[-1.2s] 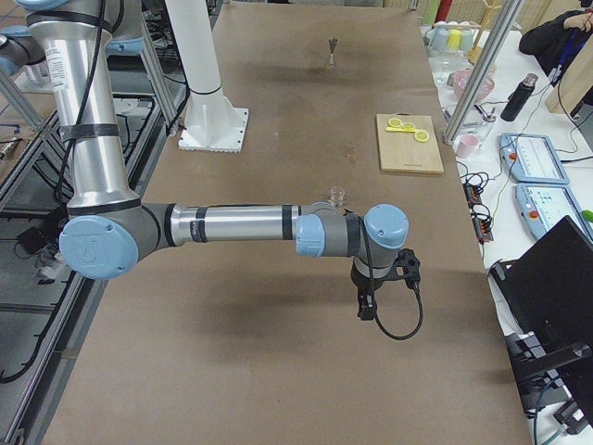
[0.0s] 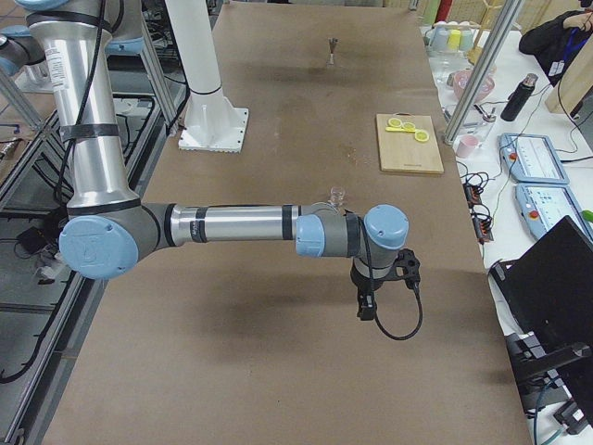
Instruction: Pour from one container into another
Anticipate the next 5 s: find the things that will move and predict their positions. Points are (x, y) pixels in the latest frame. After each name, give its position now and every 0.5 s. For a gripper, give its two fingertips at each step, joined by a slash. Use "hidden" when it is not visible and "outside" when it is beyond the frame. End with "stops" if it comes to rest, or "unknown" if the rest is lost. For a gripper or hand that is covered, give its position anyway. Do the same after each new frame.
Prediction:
robot's right gripper: (357, 282)/(362, 315) (357, 282)/(362, 314) (357, 282)/(362, 314) (357, 283)/(361, 315) (357, 282)/(361, 315) (365, 274)/(371, 306) (381, 247)/(392, 277) (382, 203)/(396, 229) (375, 183)/(395, 204) (359, 189)/(384, 201) (340, 190)/(365, 199)

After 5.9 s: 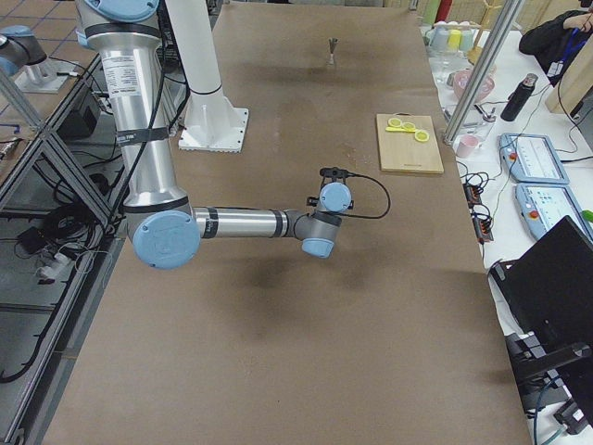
robot's left gripper: outside outside outside outside outside outside outside outside outside outside (330, 1)/(325, 7)
robot's right gripper: (317, 205)/(342, 207) (325, 207)/(349, 208) (328, 203)/(352, 203) (327, 202)/(350, 202) (325, 199)/(347, 199) (324, 199)/(346, 199) (325, 199)/(345, 199) (331, 200)/(344, 200) (338, 200)/(351, 200) (351, 199)/(365, 198) (357, 196)/(371, 194)

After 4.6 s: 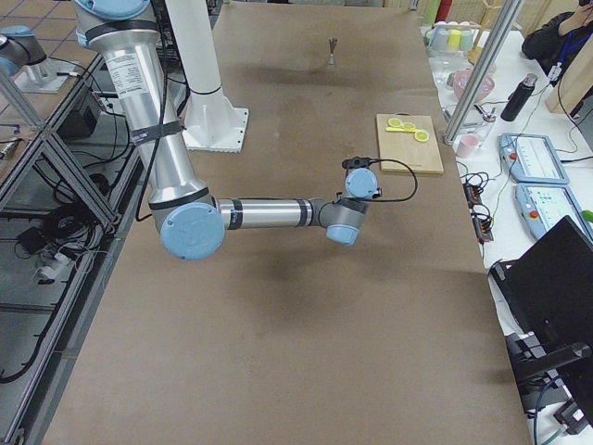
robot's left gripper: outside (330, 2)/(325, 8) (328, 13)/(325, 16) (324, 20)/(321, 23) (322, 26)/(317, 28) (321, 31)/(316, 35) (320, 33)/(315, 37) (318, 36)/(314, 41) (322, 39)/(320, 47) (319, 45)/(317, 54) (319, 49)/(318, 58)
robot's right gripper: (353, 199)/(366, 197) (357, 196)/(371, 194) (351, 187)/(366, 186) (341, 166)/(355, 166) (329, 155)/(343, 156) (321, 159)/(335, 161) (322, 163)/(336, 166) (320, 170)/(334, 173) (318, 174)/(331, 177) stops

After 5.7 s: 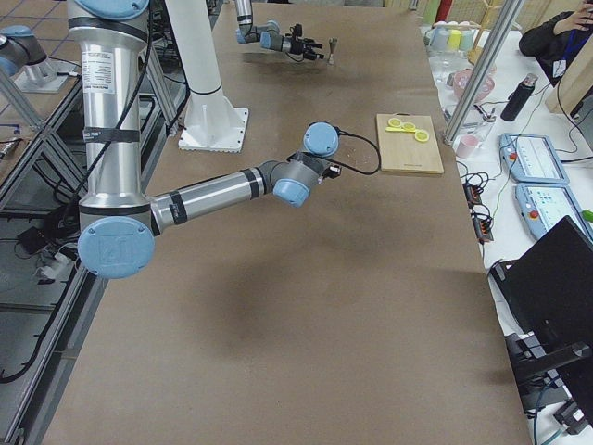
small clear glass cup: (318, 177) (316, 179) (315, 182) (315, 181) (315, 175) (315, 169) (315, 163) (313, 159) (308, 149) (303, 139) (310, 129)
metal jigger: (332, 51) (332, 51) (332, 51) (332, 51) (333, 48) (334, 44) (335, 44) (340, 54) (350, 65) (361, 75) (362, 82)
robot's left gripper: (323, 48)/(324, 57) (329, 48)/(331, 58) (333, 47)/(335, 56) (334, 48)/(336, 55) (336, 51)/(336, 53) (337, 47)/(337, 49) (339, 44)/(339, 46) (344, 56)/(344, 59) (363, 75)/(362, 79) (370, 81)/(369, 85) (364, 85)/(362, 89)
robot's right gripper: (310, 174)/(324, 176) (308, 175)/(322, 178) (308, 179)/(322, 182) (308, 178)/(322, 181) (308, 178)/(322, 181) (309, 169)/(323, 172) (307, 161)/(321, 163) (306, 158)/(320, 160) (304, 150)/(319, 152) (295, 134)/(309, 136) (299, 124)/(313, 126)

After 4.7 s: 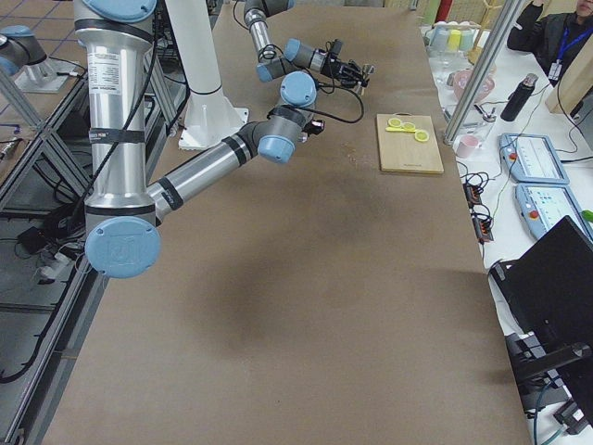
small clear glass cup: (301, 134) (315, 125) (330, 116) (340, 111) (350, 104) (362, 92) (374, 79) (380, 72) (374, 75) (368, 78) (364, 80)
metal jigger: (365, 80) (360, 83) (356, 86) hidden hidden hidden hidden (353, 89) (352, 90) stops
robot's left gripper: (369, 81)/(367, 85) (363, 87)/(361, 90) (361, 88)/(360, 92) (360, 89)/(358, 93) (359, 89)/(358, 93) (359, 90)/(357, 93) (359, 90)/(357, 93) (358, 90)/(357, 94) (355, 93)/(353, 97) stops
robot's right gripper: (294, 132)/(308, 134) (304, 118)/(318, 120) (323, 117)/(337, 118) (336, 117)/(349, 117) (343, 106)/(356, 105) (361, 91)/(374, 91) (375, 78)/(388, 78) (372, 75)/(385, 75) (364, 80)/(377, 80) (360, 85)/(372, 85) (355, 85)/(368, 85)

